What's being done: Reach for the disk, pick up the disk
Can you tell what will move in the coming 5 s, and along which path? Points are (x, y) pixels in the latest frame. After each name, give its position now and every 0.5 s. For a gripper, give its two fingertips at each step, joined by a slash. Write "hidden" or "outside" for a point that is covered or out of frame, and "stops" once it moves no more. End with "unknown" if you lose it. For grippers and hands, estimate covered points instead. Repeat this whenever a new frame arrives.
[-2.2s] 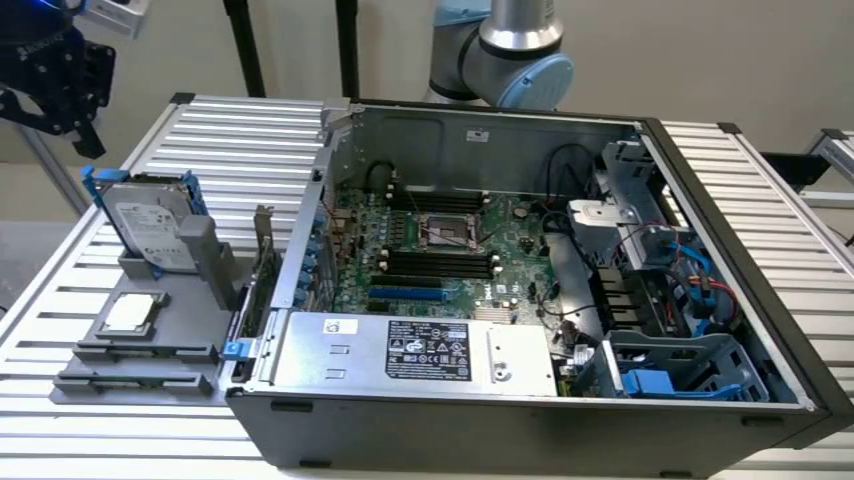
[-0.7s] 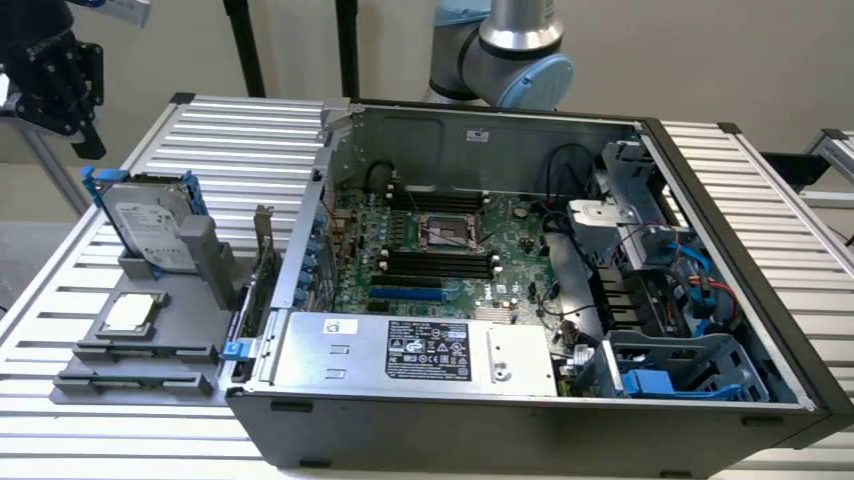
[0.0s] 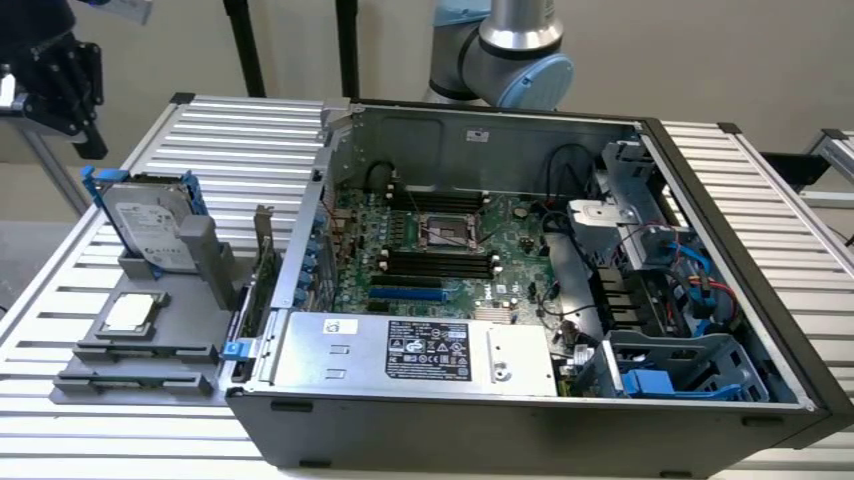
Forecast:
gripper: (97, 155)/(96, 155) (100, 154)/(100, 154) (102, 152)/(98, 156) (107, 145)/(93, 164) (111, 145)/(92, 171) (115, 152)/(97, 178) (119, 158)/(101, 185) (123, 165)/(105, 191) (127, 170)/(108, 197) (128, 174)/(110, 201) (131, 180)/(114, 206)

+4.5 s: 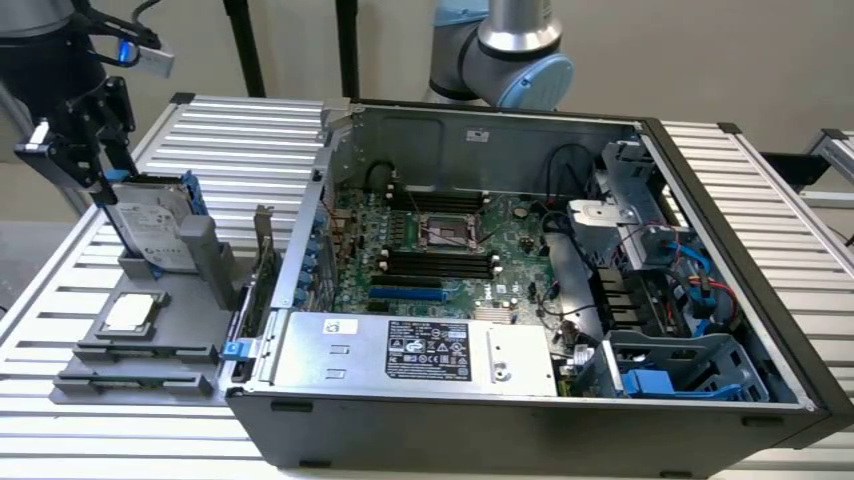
gripper: (128, 174)/(110, 201) (131, 180)/(114, 206) (131, 181)/(114, 208) (130, 182)/(115, 208) (132, 183)/(116, 209) (133, 183)/(118, 210) (134, 183)/(119, 210) (133, 187)/(122, 208) stops

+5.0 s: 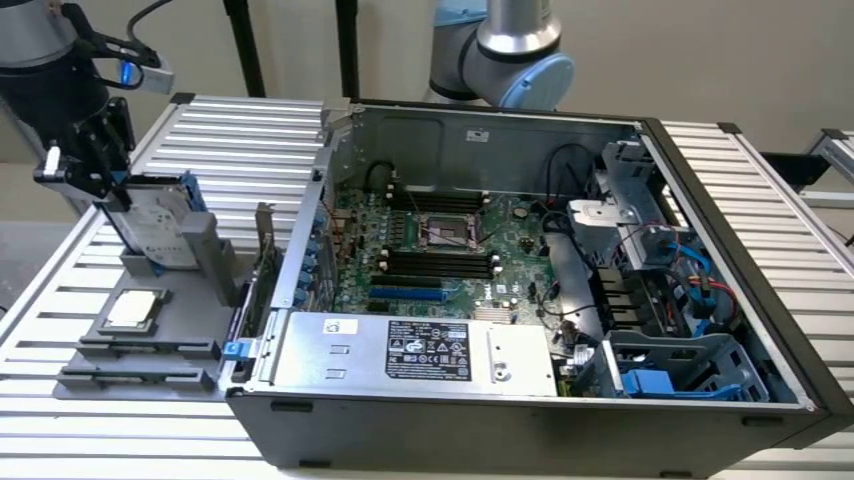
hard disk in blue caddy: (159, 223) (158, 225) (157, 225) (157, 225) (157, 225) (156, 224) (155, 212) (153, 200) (152, 188) (152, 175) (153, 157)
gripper: (130, 193)/(122, 208) (128, 196)/(120, 212) (128, 196)/(120, 211) (128, 196)/(121, 210) (128, 196)/(121, 210) (127, 194)/(120, 209) (125, 187)/(117, 201) (122, 174)/(113, 189) (117, 157)/(109, 172) (114, 139)/(105, 154) (114, 120)/(104, 134)

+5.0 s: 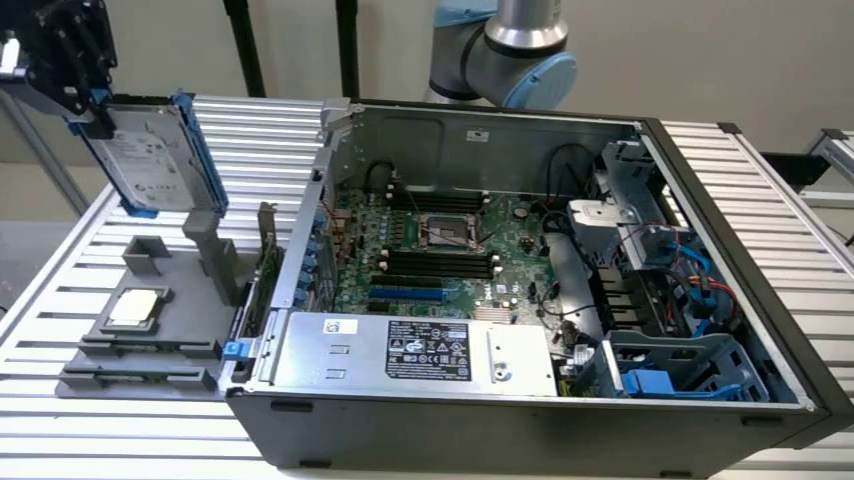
hard disk in blue caddy: (153, 157) (158, 139) (165, 121) (176, 103) (191, 85) (207, 77) (224, 72) (242, 74) (261, 76) (283, 78) (310, 81)
gripper: (114, 120)/(104, 134) (120, 100)/(111, 114) (129, 80)/(120, 95) (139, 60)/(130, 75) (153, 38)/(144, 53) (169, 27)/(161, 42) (186, 23)/(177, 38) (203, 22)/(195, 38) (223, 23)/(215, 39) (245, 24)/(239, 40) (271, 26)/(266, 42)

